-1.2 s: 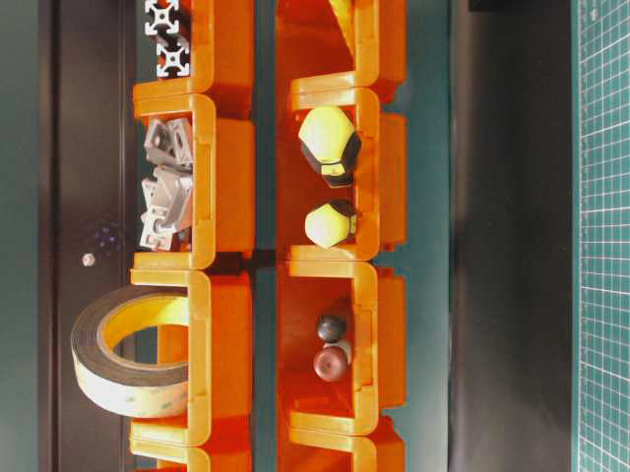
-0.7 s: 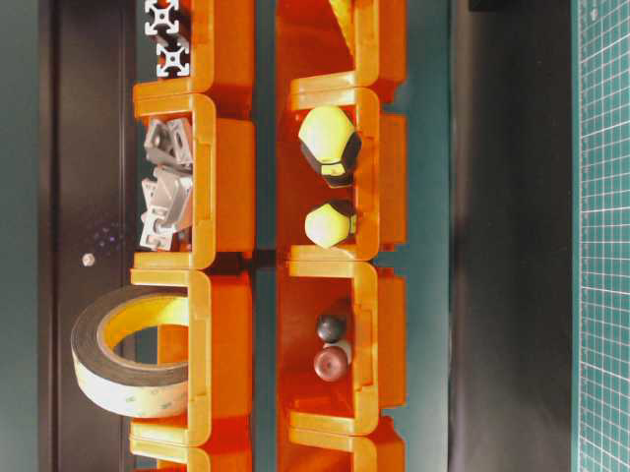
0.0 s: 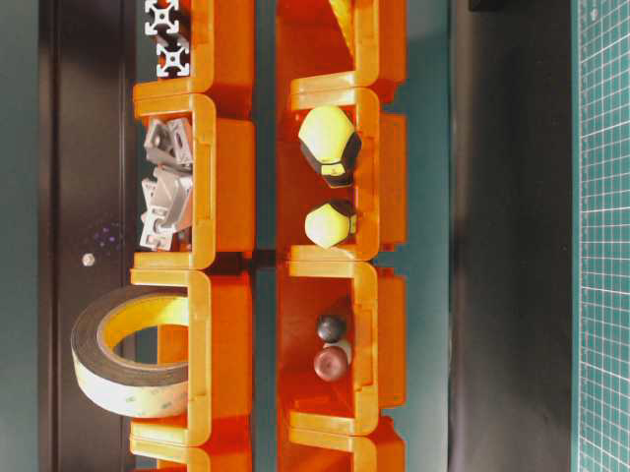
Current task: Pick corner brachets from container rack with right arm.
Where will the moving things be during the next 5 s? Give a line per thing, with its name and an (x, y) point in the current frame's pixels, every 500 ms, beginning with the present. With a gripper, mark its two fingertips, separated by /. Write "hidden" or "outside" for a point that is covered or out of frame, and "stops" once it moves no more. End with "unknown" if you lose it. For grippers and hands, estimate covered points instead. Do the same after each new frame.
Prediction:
silver corner bracket: (164, 189) (164, 189) (164, 189) (164, 189) (164, 189) (170, 190) (170, 191) (154, 194) (115, 201) (11, 192) hidden
silver corner bracket: (159, 227) (159, 227) (159, 227) (159, 227) (159, 227) (163, 229) (163, 231) (154, 228) (149, 236) (168, 238) (170, 238)
black robot gripper: outside (27, 40)/(23, 35) (88, 147)/(84, 141) (120, 177)/(117, 169) (141, 192)/(138, 183) (164, 200)/(158, 181) (169, 203)/(162, 185) (154, 197)/(150, 186) (122, 202)/(118, 192) (14, 192)/(12, 178) outside

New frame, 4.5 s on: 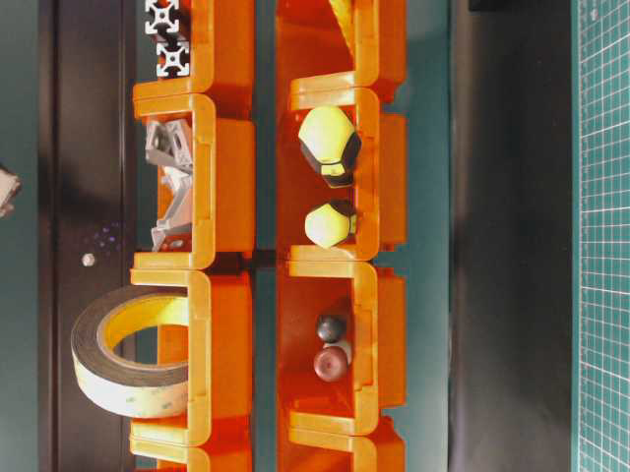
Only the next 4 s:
silver corner bracket: (2, 191) hidden hidden hidden (599, 192) (618, 253) (626, 282) (623, 280) (619, 277)
black robot gripper: (4, 191)/(2, 177) outside outside outside (581, 204)/(604, 148) (597, 222)/(621, 151) (529, 190)/(548, 124) (383, 110)/(389, 69) (237, 30)/(230, 14)

